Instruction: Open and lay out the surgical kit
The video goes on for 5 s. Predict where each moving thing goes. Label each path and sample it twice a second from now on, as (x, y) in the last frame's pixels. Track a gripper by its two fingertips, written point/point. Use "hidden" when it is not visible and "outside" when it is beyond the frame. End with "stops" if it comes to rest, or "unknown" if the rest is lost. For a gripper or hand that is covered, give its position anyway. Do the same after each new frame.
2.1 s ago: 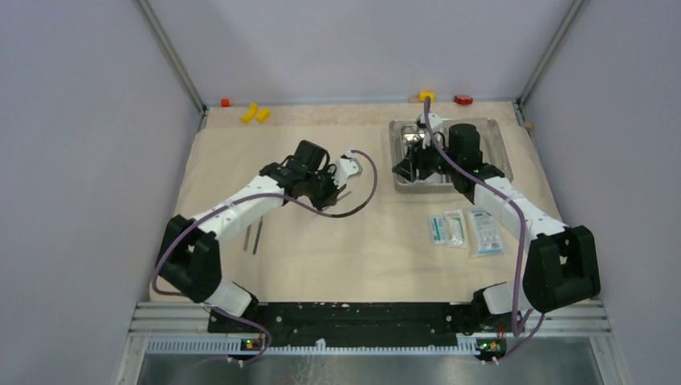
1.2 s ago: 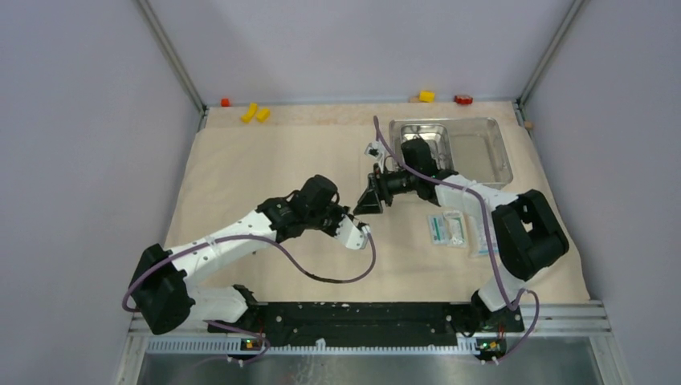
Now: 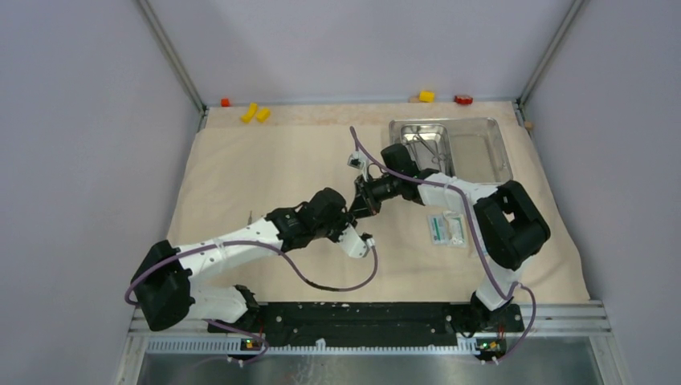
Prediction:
steel tweezers: hidden hidden (346, 156) (349, 154) (351, 154) (352, 156) (352, 156) (352, 157) (352, 158) (352, 160) (345, 174)
robot's left gripper: (338, 208)/(337, 211) (311, 146)/(328, 174) (316, 147)/(339, 154) (336, 160)/(350, 153) (347, 152)/(356, 146) (349, 152)/(355, 148) (350, 151)/(354, 148) (351, 152)/(355, 149) (353, 153)/(356, 151) (353, 154)/(354, 153) (347, 161)/(349, 160)
robot's right gripper: (345, 218)/(346, 218) (347, 184)/(347, 184) (356, 171)/(357, 170) (359, 170)/(359, 170) (360, 170)/(360, 169) (359, 171)/(360, 171) (359, 171)/(360, 170) (359, 171)/(360, 170) (358, 171)/(359, 171) (357, 174)/(358, 173) (350, 180)/(356, 176)

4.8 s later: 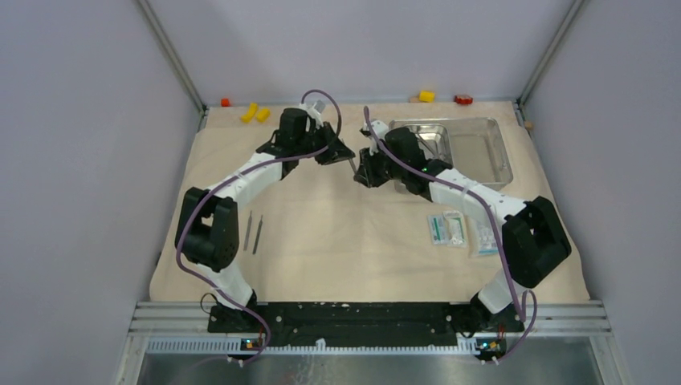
steel tweezers: (351, 164) (333, 194) (315, 219) (299, 233) (293, 234) stops
robot's left gripper: (353, 155)/(354, 154) (335, 176)/(337, 176) (316, 215)/(316, 215) (301, 228)/(302, 228) (296, 226)/(297, 226) (293, 230)/(296, 230) (289, 228)/(295, 228) (286, 227)/(298, 226) (275, 194)/(299, 197) (273, 171)/(298, 177) (280, 153)/(303, 162)
robot's right gripper: (354, 177)/(358, 175) (351, 180)/(357, 175) (365, 171)/(370, 167) (367, 179)/(372, 175) (369, 183)/(373, 180) (370, 182)/(374, 180) (369, 183)/(373, 180) (369, 182)/(373, 179) (398, 150)/(411, 145) (418, 141)/(427, 138) (418, 144)/(427, 140)

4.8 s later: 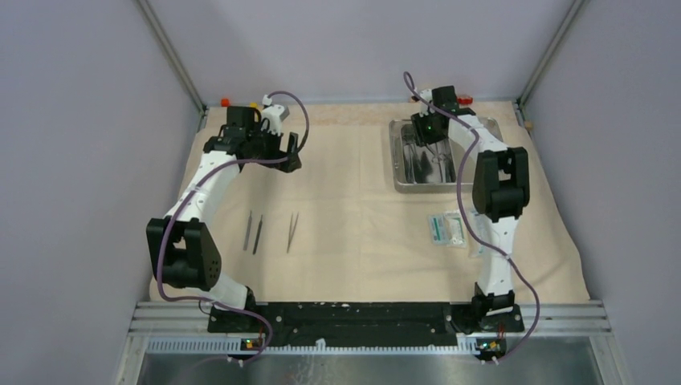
surgical scissors: (428, 152) (428, 152) (428, 152) (429, 152) (430, 151) (429, 143) (409, 139) (401, 188) (402, 212) (403, 223) (404, 233)
robot's left gripper: (276, 157)/(300, 165) (283, 148)/(305, 158) (287, 149)/(308, 158) (288, 147)/(309, 156) (292, 147)/(313, 156) (318, 143)/(336, 150) (376, 137)/(390, 141) (356, 157)/(374, 160) (318, 144)/(338, 150) (307, 146)/(330, 157) (306, 145)/(330, 155)
robot's right gripper: (418, 144)/(427, 141) (420, 142)/(427, 139) (421, 138)/(424, 137) (422, 138)/(423, 138) (424, 131)/(425, 130) (425, 124)/(426, 124) (408, 127)/(409, 127) (395, 162)/(396, 162) (400, 207)/(401, 207) (403, 212)/(404, 212) (404, 215)/(405, 215)

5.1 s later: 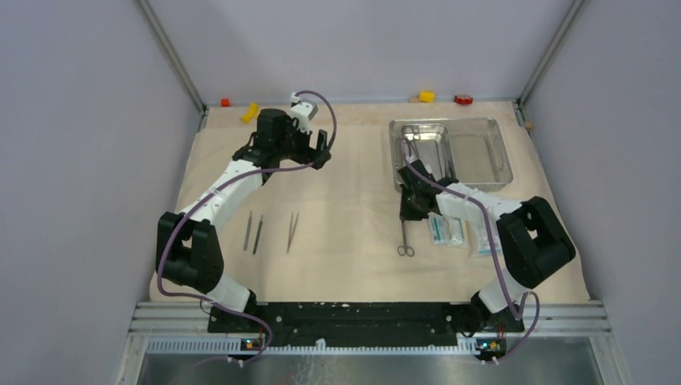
robot's left gripper: (306, 145)/(330, 156) (307, 146)/(330, 157) (307, 145)/(330, 156) (307, 144)/(330, 155) (304, 141)/(328, 153) (301, 133)/(326, 145) (307, 132)/(330, 145) (311, 132)/(333, 146) (313, 137)/(335, 151) stops
robot's right gripper: (403, 217)/(404, 217) (405, 216)/(406, 217) (405, 217)/(406, 217) (403, 216)/(407, 217) (393, 201)/(402, 201) (401, 141)/(414, 139) (413, 141)/(424, 138) (421, 147)/(430, 144) (434, 152)/(442, 148) (444, 154)/(450, 150) (443, 156)/(448, 152)

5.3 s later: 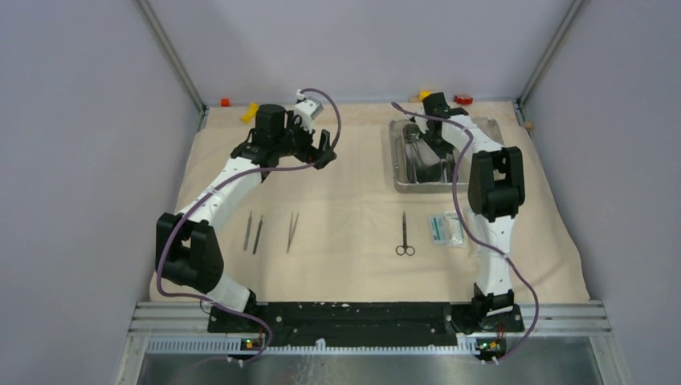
steel tweezers: (442, 162) (444, 164) (443, 162) (436, 153) (407, 152) (358, 179) (322, 209) (309, 229) (305, 233) (302, 237) (301, 238)
robot's left gripper: (315, 142)/(336, 156) (315, 143)/(336, 156) (314, 143)/(335, 156) (314, 142)/(335, 155) (324, 138)/(345, 146) (316, 141)/(340, 147) (269, 129)/(297, 130) (261, 129)/(289, 130) (261, 136)/(289, 138) stops
robot's right gripper: (444, 157)/(448, 153) (445, 161)/(447, 159) (445, 154)/(445, 154) (441, 143)/(441, 142) (404, 119)/(404, 119) (362, 159)/(362, 159) (314, 198)/(315, 198) (307, 207)/(307, 207) (305, 217)/(306, 217) (303, 222)/(303, 222) (302, 221)/(303, 221)

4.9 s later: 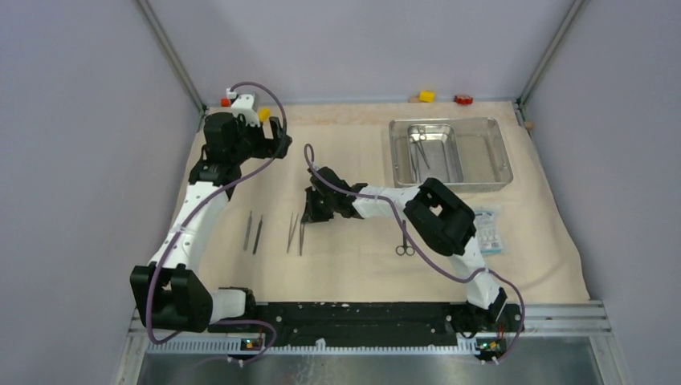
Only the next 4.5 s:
robot's left gripper: (262, 136)/(290, 138) (262, 135)/(290, 138) (261, 136)/(289, 140) (262, 137)/(290, 141) (263, 138)/(290, 142) (263, 138)/(290, 142) (263, 139)/(291, 143) (265, 140)/(292, 145) (304, 183)/(318, 198) (311, 218)/(318, 225)
robot's right gripper: (302, 221)/(303, 221) (303, 222)/(304, 222) (305, 223)/(306, 222) (305, 223)/(307, 222) (304, 223)/(306, 223) (309, 224)/(311, 223) (313, 221)/(316, 219) (318, 220)/(322, 217) (357, 183)/(360, 179) (375, 180)/(379, 176)

